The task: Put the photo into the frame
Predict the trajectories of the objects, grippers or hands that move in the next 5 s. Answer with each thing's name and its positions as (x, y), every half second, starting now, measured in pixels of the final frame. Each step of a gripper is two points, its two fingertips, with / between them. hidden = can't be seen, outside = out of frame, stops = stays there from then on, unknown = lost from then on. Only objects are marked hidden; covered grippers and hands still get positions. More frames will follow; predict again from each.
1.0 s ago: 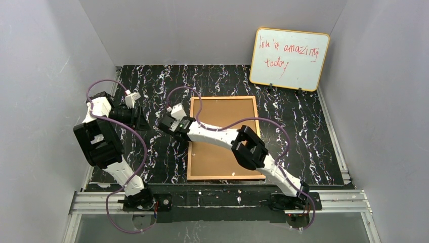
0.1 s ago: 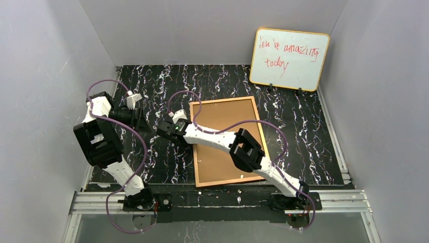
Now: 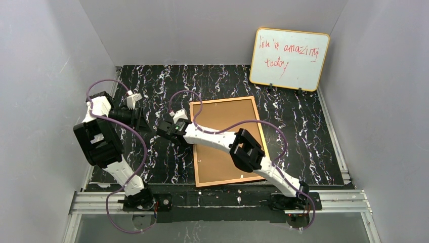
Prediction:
wooden picture frame: (227, 140) (215, 132) (191, 123) (192, 116) (204, 112) (217, 108) (227, 107) (228, 111) (216, 118) (201, 119) (199, 123)
robot's left gripper: (147, 131)/(153, 131) (147, 131)/(153, 131) (146, 121)/(151, 120) (165, 95)/(172, 97) (185, 88)/(192, 91) (197, 90)/(204, 93) (195, 99)/(202, 102) (183, 107)/(190, 110) (165, 122)/(172, 125) (152, 129)/(160, 132) (152, 134)/(161, 137)
robot's right gripper: (194, 141)/(196, 140) (183, 133)/(185, 133) (159, 103)/(162, 104) (173, 93)/(174, 94) (190, 84)/(197, 90) (209, 89)/(218, 92) (237, 92)/(247, 92) (250, 110)/(257, 111) (241, 121)/(247, 123) (229, 123)/(234, 125) (227, 129)/(234, 132)

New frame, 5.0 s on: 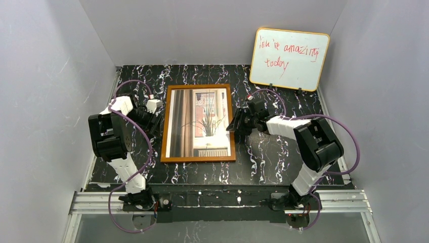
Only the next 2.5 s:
robot's left gripper: (152, 134)/(161, 137) (152, 129)/(164, 132) (153, 126)/(166, 127) (151, 123)/(164, 122) (157, 127)/(173, 129) (156, 122)/(172, 124)
robot's right gripper: (227, 129)/(235, 132) (231, 120)/(246, 125) (280, 121)/(298, 128) (290, 119)/(307, 126) (281, 125)/(300, 129) (282, 117)/(300, 121)

